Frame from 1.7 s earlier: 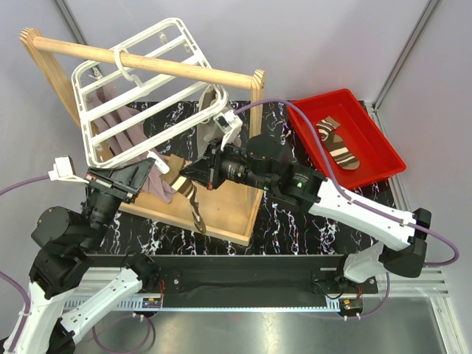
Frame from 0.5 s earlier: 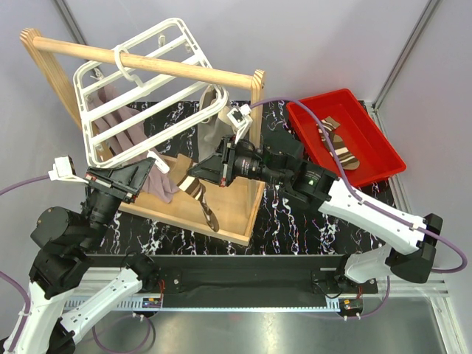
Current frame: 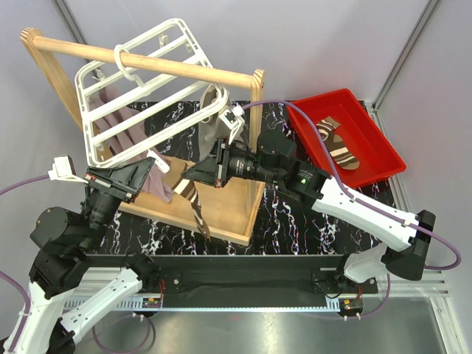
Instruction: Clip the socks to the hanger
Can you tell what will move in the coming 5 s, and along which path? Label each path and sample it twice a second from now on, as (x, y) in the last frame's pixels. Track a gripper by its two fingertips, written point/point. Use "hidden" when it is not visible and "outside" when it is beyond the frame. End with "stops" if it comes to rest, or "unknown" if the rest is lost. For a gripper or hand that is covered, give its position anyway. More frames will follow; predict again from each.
brown striped sock: (187, 192) (184, 189) (180, 186) (180, 184) (192, 183) (213, 177) (216, 174) (197, 172) (197, 170) (201, 164) (195, 164)
white clip hanger: (146, 94) (146, 93) (146, 93) (145, 95) (146, 91) (148, 84) (146, 86) (146, 87) (148, 89) stops
robot's left gripper: (152, 159)/(152, 157) (152, 159)/(152, 157) (151, 158)/(152, 156) (158, 168)/(161, 161) (143, 190)/(146, 192) (102, 197)/(112, 195) (148, 170)/(164, 172) (145, 161)/(160, 163) (145, 156)/(156, 158) (149, 155)/(158, 157) (150, 154)/(158, 156)
robot's right gripper: (184, 174)/(184, 174) (182, 172)/(182, 172) (175, 168)/(175, 168) (175, 165)/(175, 165) (186, 164)/(186, 164) (212, 157)/(212, 157) (218, 154)/(218, 154) (215, 169)/(223, 160) (190, 183)/(196, 162) (174, 168)/(180, 151) (167, 163)/(173, 150)

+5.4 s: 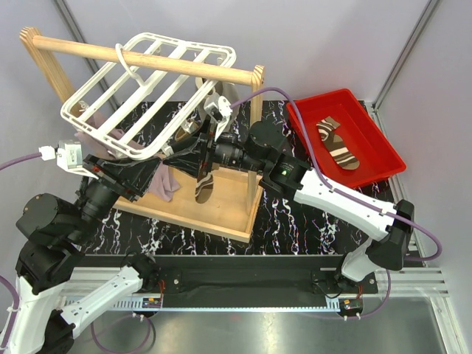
brown striped sock: (198, 161) (193, 168) (193, 171) (189, 171) (193, 169) (195, 168) (194, 169) (188, 173) (193, 171) (189, 175) (193, 170)
white clip hanger: (148, 93) (147, 94) (146, 94) (141, 93) (131, 91) (131, 90) (132, 89) (134, 91) (137, 94) (144, 94) (144, 93)
robot's left gripper: (151, 154)/(158, 156) (147, 154)/(156, 156) (160, 155)/(163, 149) (167, 154)/(170, 148) (170, 153)/(172, 150) (168, 155)/(171, 152) (168, 155)/(170, 152) (168, 155)/(170, 152) (156, 166)/(163, 159) (154, 162)/(159, 155) (159, 159)/(164, 154)
robot's right gripper: (164, 160)/(169, 148) (164, 157)/(165, 156) (167, 164)/(168, 163) (169, 172)/(170, 171) (170, 173)/(171, 171) (187, 178)/(198, 159) (176, 176)/(186, 159) (166, 175)/(168, 171) stops

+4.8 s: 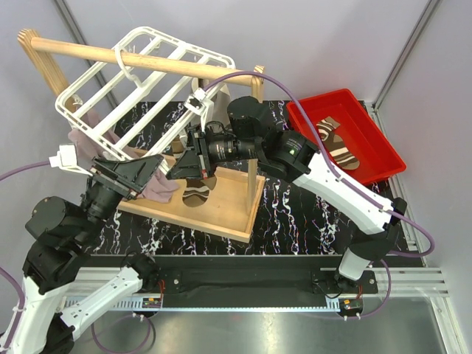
brown striped sock: (336, 143) (336, 143) (336, 143) (336, 143) (336, 143) (336, 143) (336, 143) (336, 143) (337, 143) (339, 144) (333, 131)
robot's right gripper: (169, 175)/(169, 175) (168, 173)/(168, 173) (172, 175)/(181, 169) (255, 184)/(267, 175) (332, 159)/(347, 163) (331, 117)/(345, 125) (330, 119)/(342, 124) (331, 120)/(336, 123) (327, 126)/(335, 130) (333, 128)/(334, 129) (354, 110)/(354, 110)

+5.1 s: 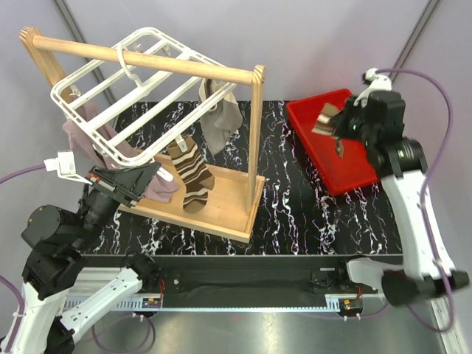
brown striped sock: (330, 127) (284, 234) (213, 215) (208, 207) (198, 207) (203, 209) (199, 204) (194, 197) (192, 197) (191, 196) (177, 195)
robot's left gripper: (156, 162)/(157, 162) (159, 162)/(159, 162) (160, 162)/(160, 162) (160, 162)/(161, 162) (161, 161)/(162, 161) (161, 162)/(162, 161) (161, 162)/(162, 162) (161, 162)/(162, 162) (159, 164)/(160, 163) (159, 167)/(166, 166) (140, 182)/(152, 184)
robot's right gripper: (333, 120)/(333, 120) (274, 208)/(274, 208) (208, 205)/(208, 205) (189, 191)/(189, 191) (189, 193)/(189, 193) (188, 187)/(188, 187) (182, 183)/(182, 183) (179, 179)/(179, 179) (177, 179)/(177, 179) (176, 177)/(176, 177) (169, 177)/(172, 173)

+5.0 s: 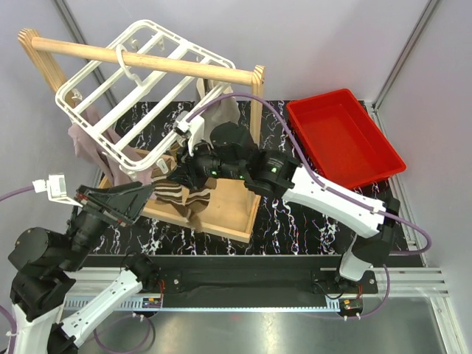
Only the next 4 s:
brown striped sock: (195, 170) (184, 150) (199, 182) (187, 177) (192, 165) (195, 162) (192, 164) (189, 168) (189, 170)
brown striped sock: (176, 195) (159, 184) (147, 202) (180, 208) (181, 183) (180, 183) (177, 184) stops
white clip hanger: (144, 93) (145, 88) (143, 87) (145, 83) (139, 90) stops
robot's left gripper: (140, 182)/(152, 184) (131, 195)/(144, 196) (125, 200)/(137, 200) (132, 200)/(143, 199) (157, 202)/(167, 200) (188, 210)/(197, 208) (210, 209)/(208, 212) (210, 210)/(208, 215) (210, 214)/(213, 215)
robot's right gripper: (169, 177)/(172, 173) (147, 161)/(151, 156) (132, 178)/(143, 165) (171, 203)/(190, 181) (218, 213)/(237, 192) (258, 219)/(273, 202) (278, 212)/(293, 206) (285, 210)/(295, 217) (286, 209)/(296, 217)

